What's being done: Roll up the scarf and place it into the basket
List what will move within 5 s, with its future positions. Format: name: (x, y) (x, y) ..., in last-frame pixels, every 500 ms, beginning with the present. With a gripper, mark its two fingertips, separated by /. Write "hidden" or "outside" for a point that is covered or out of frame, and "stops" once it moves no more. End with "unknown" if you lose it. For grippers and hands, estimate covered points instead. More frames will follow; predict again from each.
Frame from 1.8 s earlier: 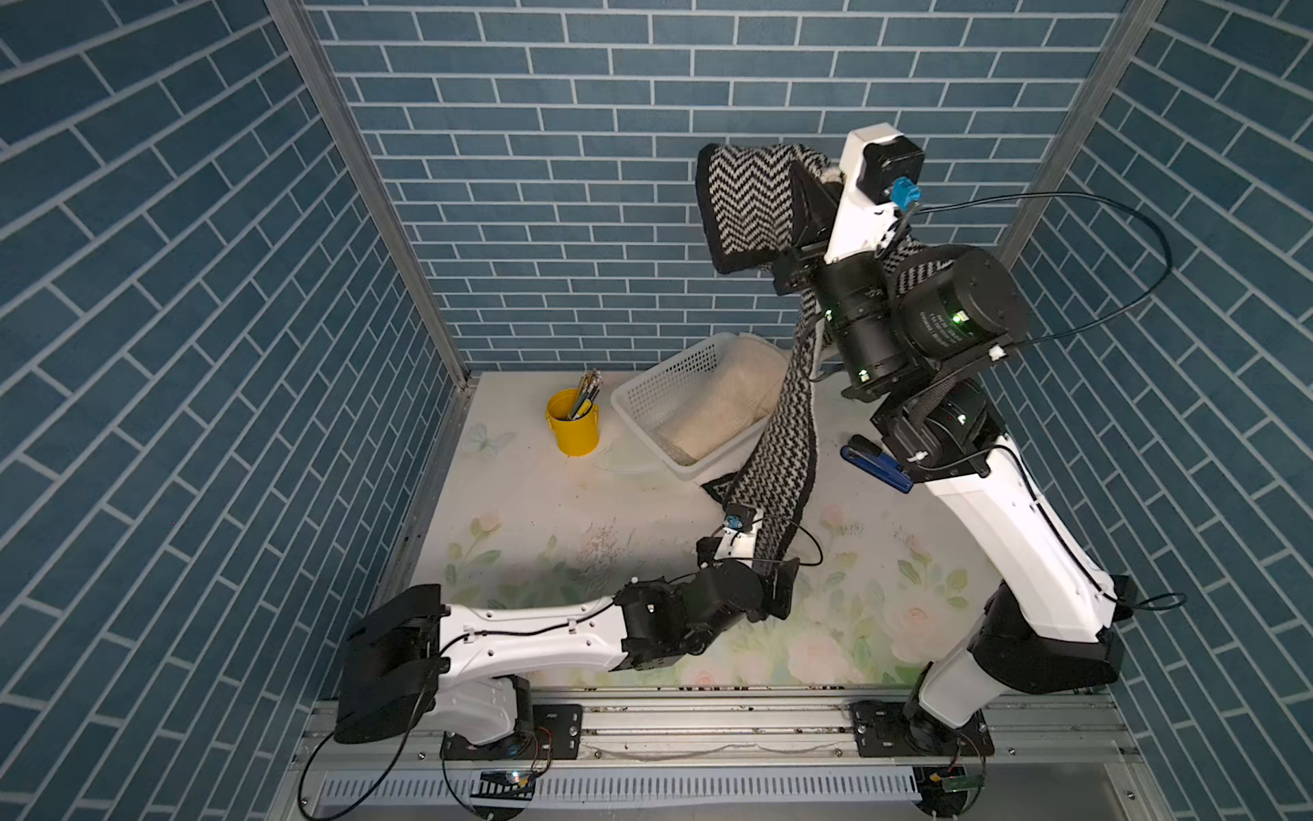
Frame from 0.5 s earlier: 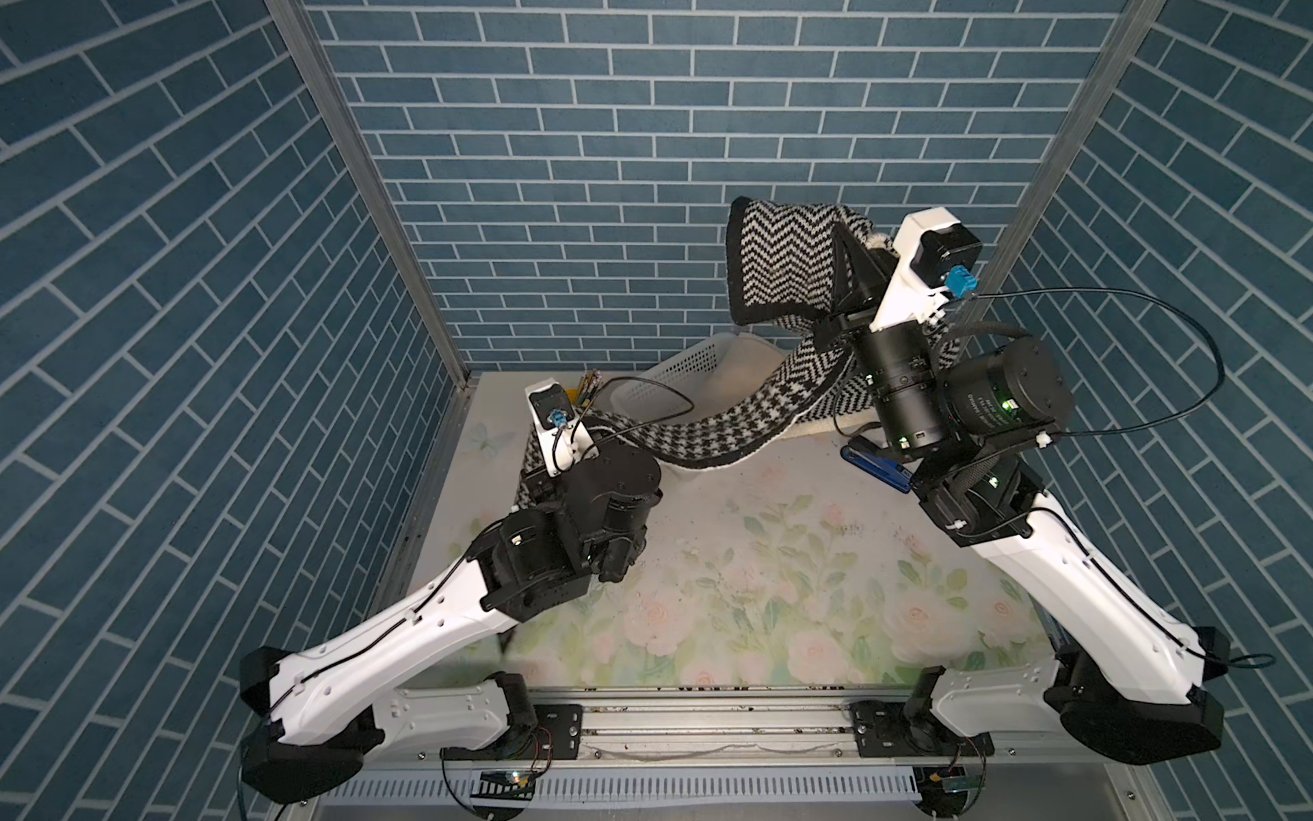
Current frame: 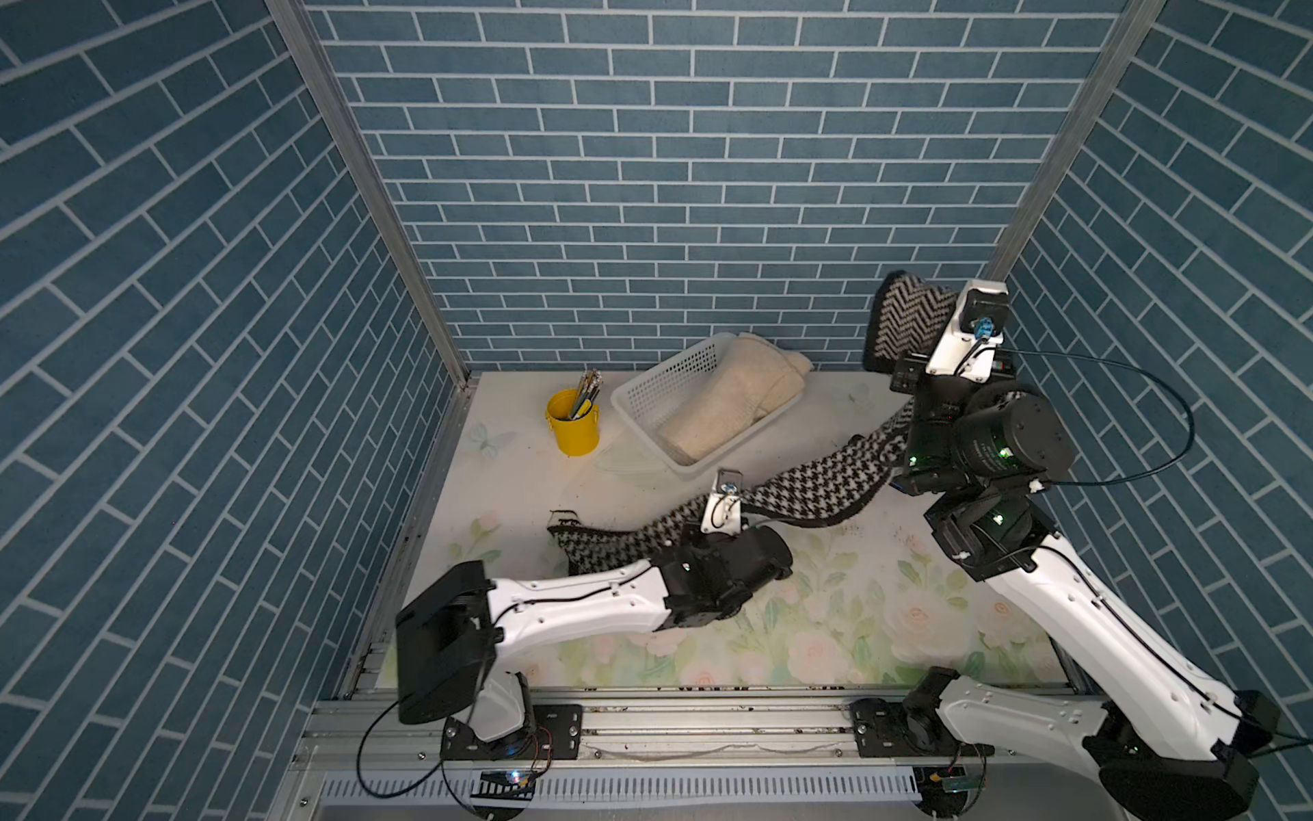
black and white patterned scarf: (817, 476) (794, 545) (799, 561) (779, 556) (738, 549) (702, 548) (700, 553) (698, 550) (711, 550) (737, 550) (753, 550)
robot's left gripper: (708, 496)/(715, 497) (676, 486)/(735, 486) (630, 520)/(681, 510) (607, 543)/(653, 523) (498, 454)/(544, 414) (509, 474)/(558, 440) (533, 484)/(580, 454) (544, 491)/(590, 463) (590, 496)/(636, 476) (641, 547)/(688, 534) (684, 595)/(738, 596)
robot's right gripper: (953, 301)/(956, 302) (986, 375)/(988, 376) (1031, 364)/(1033, 365) (876, 403)/(878, 403) (705, 475)/(706, 474) (612, 487)/(644, 457) (692, 532)/(732, 503) (706, 532)/(719, 526) (807, 483)/(808, 483) (873, 511)/(874, 511) (919, 500)/(920, 500)

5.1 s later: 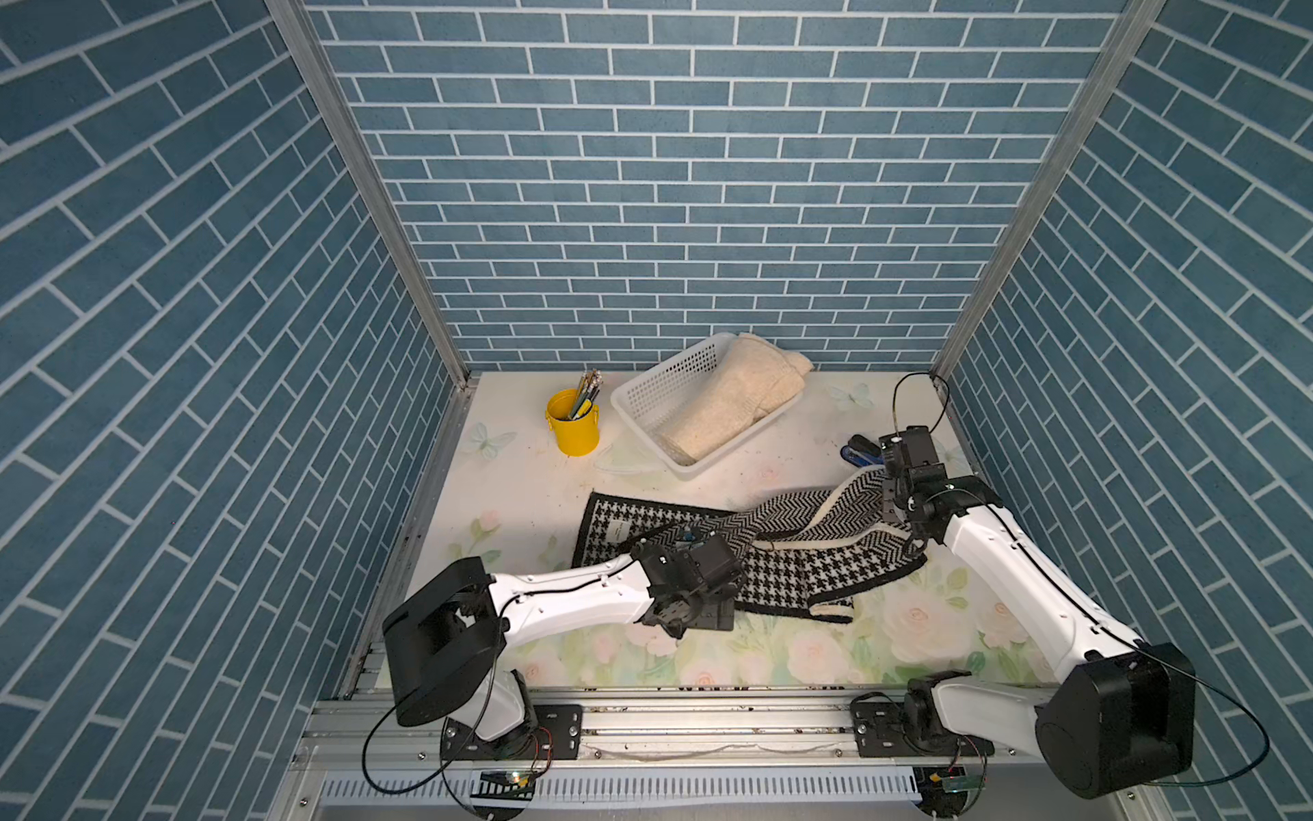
robot's left gripper: (672, 609)/(726, 612) (659, 623)/(689, 625) (688, 560)/(689, 559) (628, 497)/(629, 496) (635, 490)/(636, 489) (626, 507)/(627, 506) (592, 500)/(620, 467) (569, 515)/(606, 485) (513, 499)/(548, 462) stops
robot's right gripper: (920, 499)/(921, 499) (918, 496)/(919, 496) (929, 490)/(931, 490) (963, 469)/(964, 469) (958, 478)/(959, 478) (926, 489)/(927, 489) (877, 506)/(903, 502) (784, 492)/(810, 478) (680, 535)/(698, 508) (648, 520)/(662, 498) (646, 508)/(646, 508)

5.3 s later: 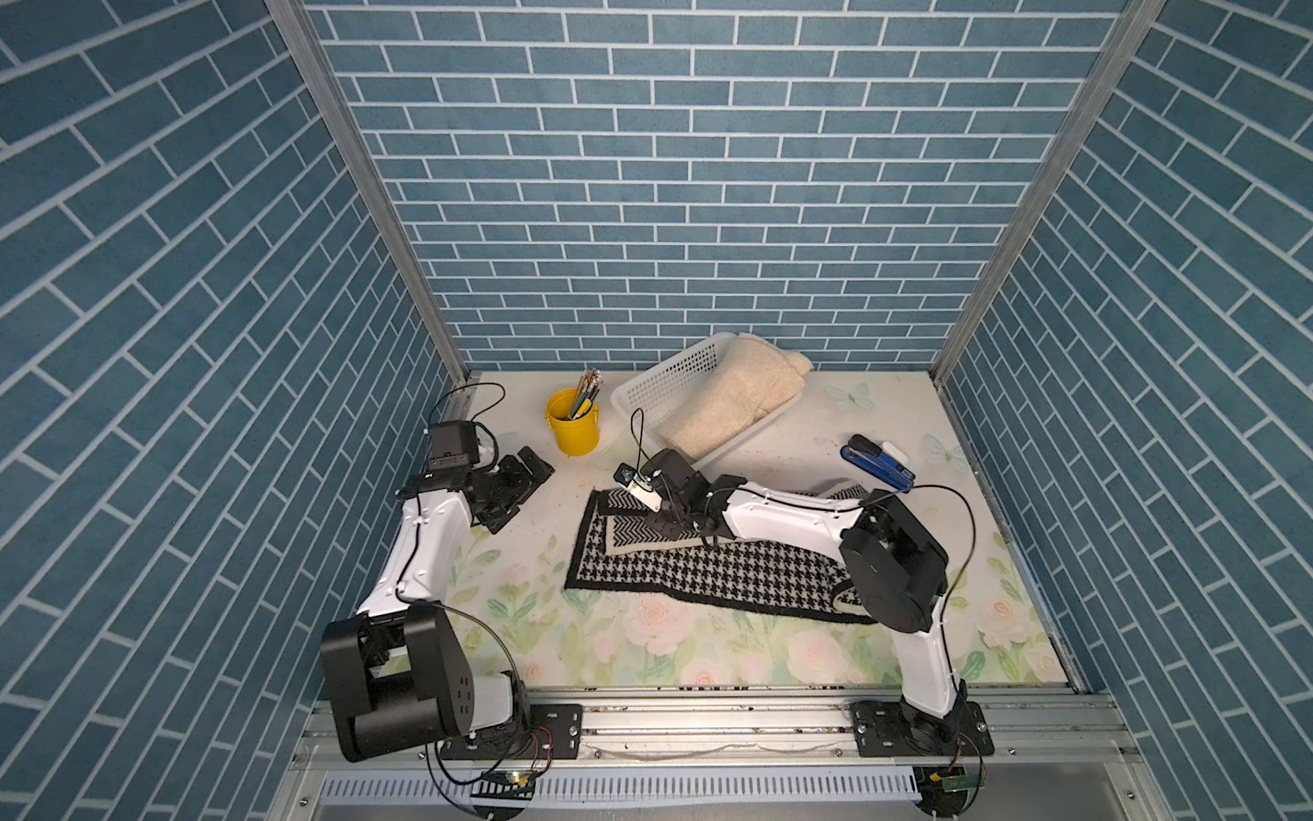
robot's left gripper: (518, 506)/(552, 469) (510, 507)/(542, 468) (490, 511)/(518, 469) (490, 510)/(519, 468) (492, 508)/(520, 467) (490, 500)/(518, 459) (490, 499)/(518, 458) (574, 501)/(615, 478) (614, 550)/(649, 546) stops
robot's right gripper: (654, 505)/(654, 504) (636, 521)/(647, 499) (609, 533)/(620, 508) (605, 501)/(612, 489) (624, 494)/(625, 493) (627, 542)/(627, 540) (647, 512)/(669, 485) (832, 531)/(861, 541) (861, 515)/(875, 535) (850, 511)/(859, 527) (850, 521)/(859, 537)

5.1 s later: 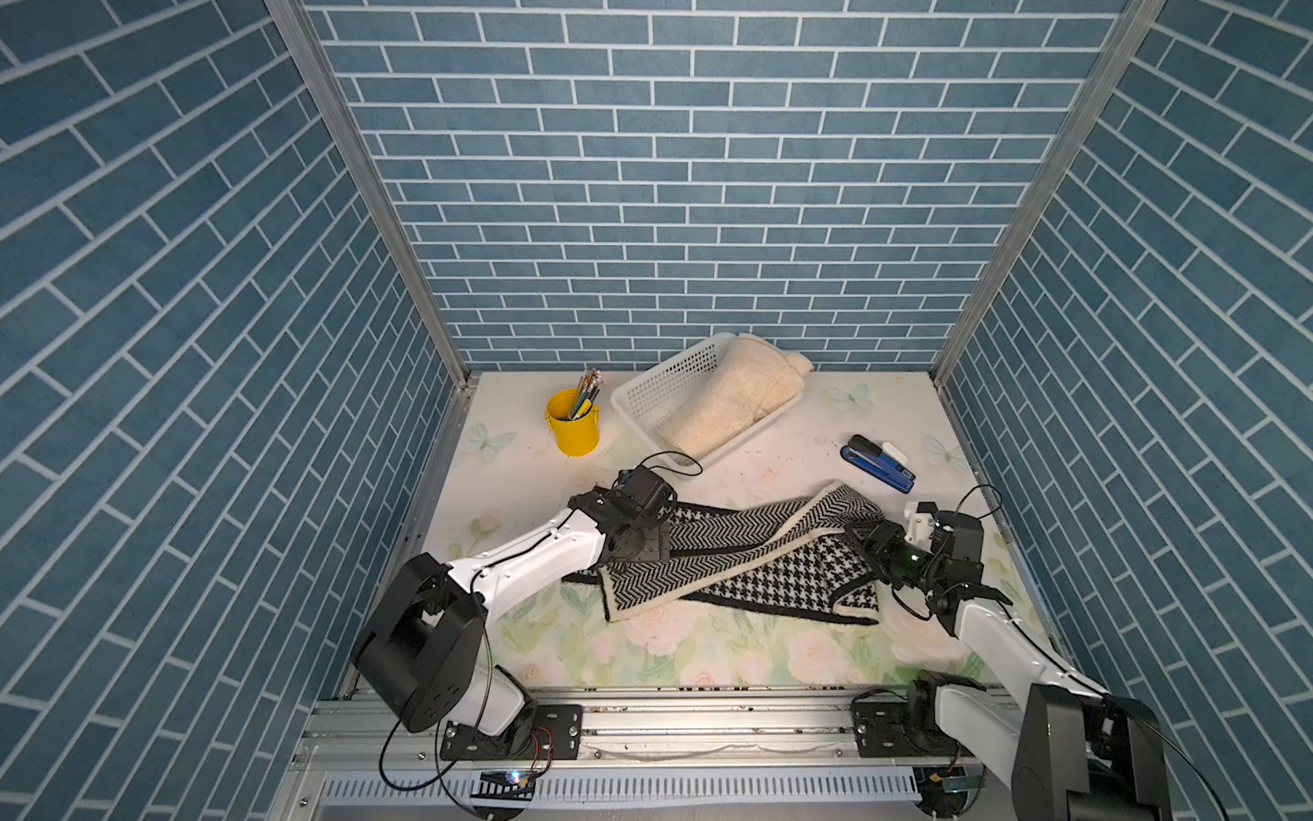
black and white patterned scarf: (734, 554) (736, 554) (738, 554) (756, 558) (784, 564) (786, 564) (775, 560) (764, 557) (756, 554) stops
robot's left gripper: (615, 547)/(660, 546) (615, 554)/(660, 551) (609, 548)/(653, 544) (602, 543)/(645, 538) (608, 544)/(651, 539) (635, 544)/(677, 538) (661, 539)/(662, 539) (596, 490)/(597, 490) (583, 496)/(583, 495) (605, 483)/(606, 482) (609, 467)/(609, 466)
robot's right gripper: (848, 526)/(857, 543) (879, 537)/(889, 558) (893, 540)/(894, 543) (979, 493)/(980, 494) (1007, 551)/(1007, 552) (1016, 550)/(1016, 551) (1016, 548)/(1016, 548) (966, 520)/(967, 521) (897, 527)/(898, 528) (886, 534)/(887, 534) (900, 528)/(900, 528)

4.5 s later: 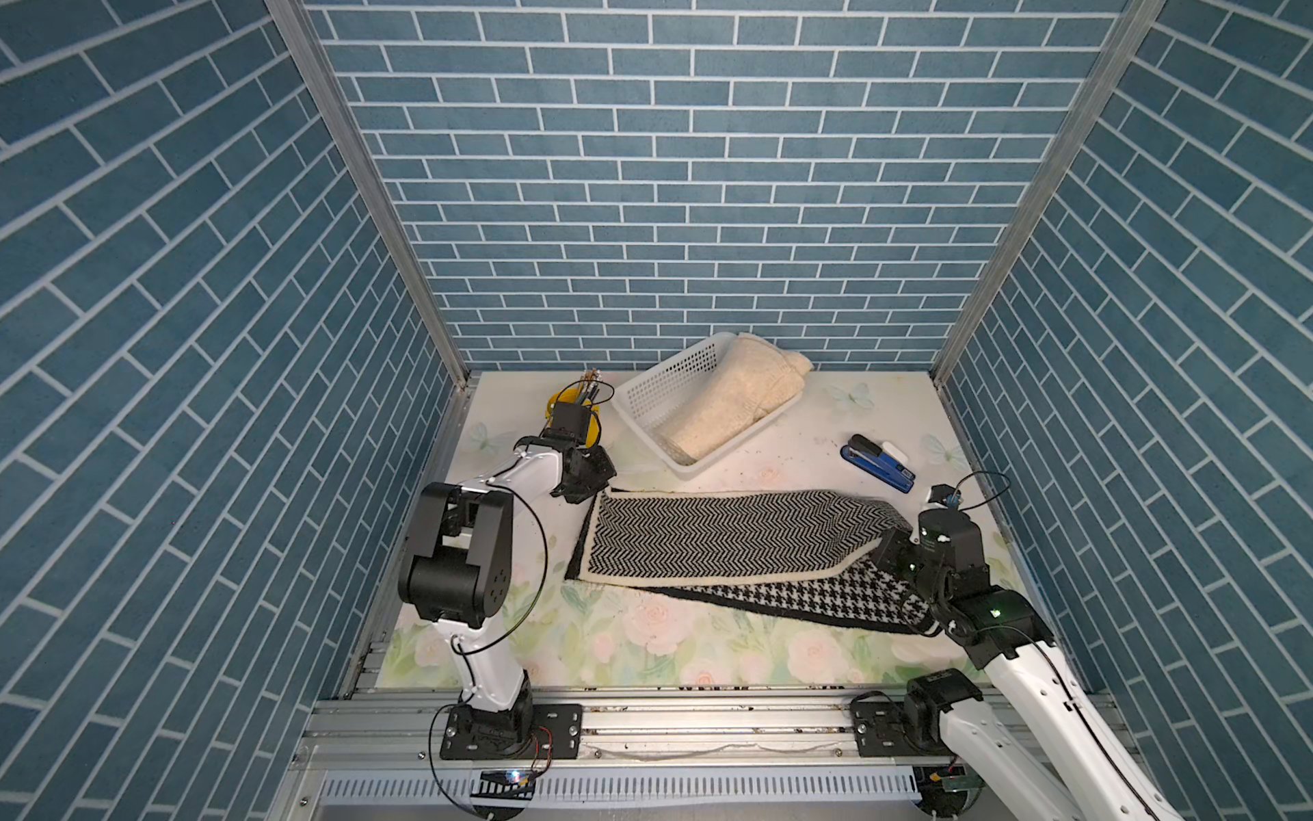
black and white patterned scarf: (753, 554) (751, 552) (750, 552) (749, 552) (750, 554) (704, 543) (663, 533) (656, 532) (656, 532) (667, 538) (667, 540)
robot's left gripper: (605, 483)/(606, 482) (609, 467)/(609, 466) (611, 483)/(612, 482) (574, 502)/(613, 475) (584, 535)/(619, 526) (598, 523)/(600, 523) (497, 532)/(500, 531) (501, 534)/(504, 533) stops
robot's right gripper: (886, 534)/(887, 534) (900, 528)/(900, 528) (897, 528)/(898, 529) (888, 528)/(889, 528) (888, 526)/(889, 527) (861, 519)/(877, 523) (833, 516)/(851, 518) (821, 543)/(846, 548) (815, 539)/(820, 541) (900, 506)/(901, 506) (898, 500)/(931, 513)

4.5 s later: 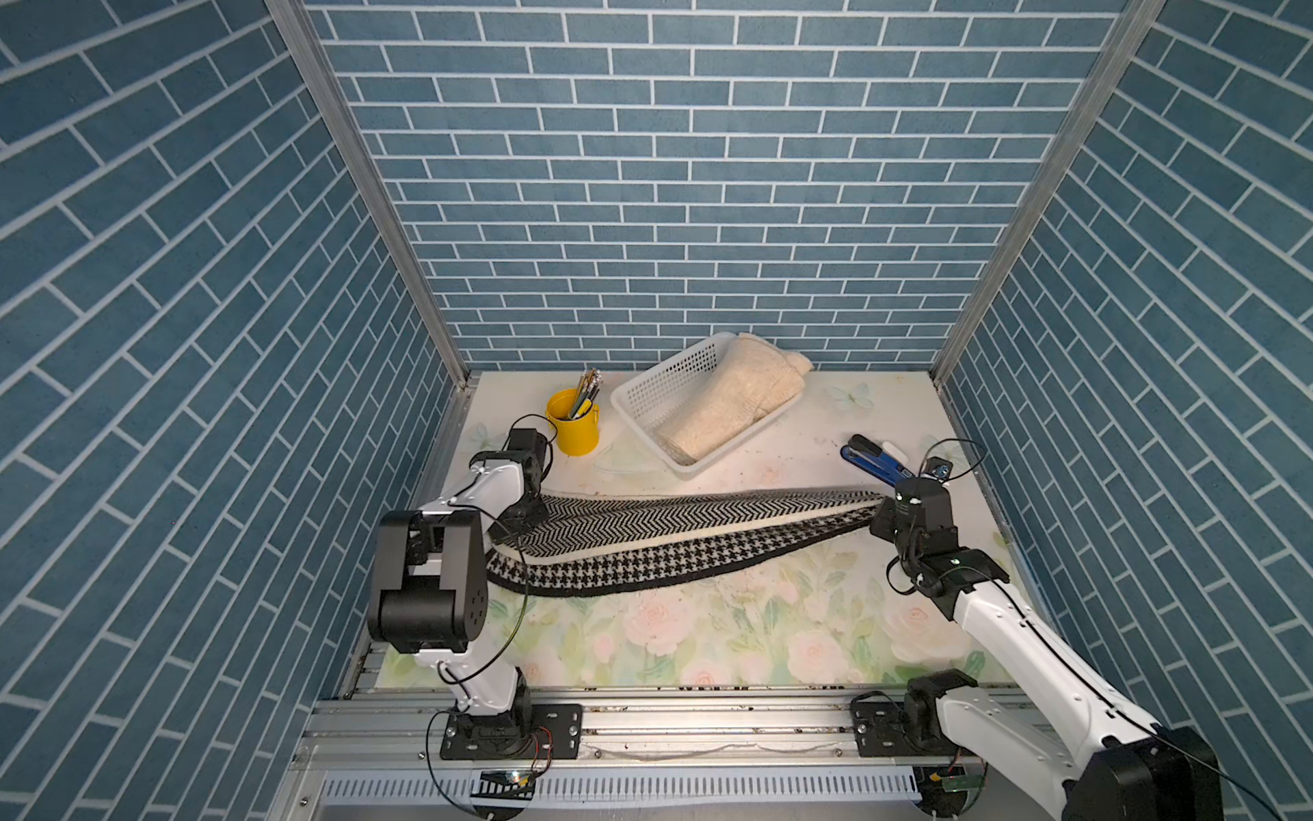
black and white patterned scarf: (667, 538) (667, 540) (668, 543) (669, 546) (671, 547) (672, 548) (668, 552) (659, 560) stops
robot's right gripper: (900, 505)/(901, 506) (897, 500)/(931, 513) (907, 470)/(942, 482) (817, 563)/(867, 572) (851, 492)/(866, 498) (809, 500)/(829, 506) (774, 530)/(775, 530) (723, 524)/(744, 519) (718, 550)/(740, 541) (712, 598)/(734, 581) (722, 616)/(739, 602)

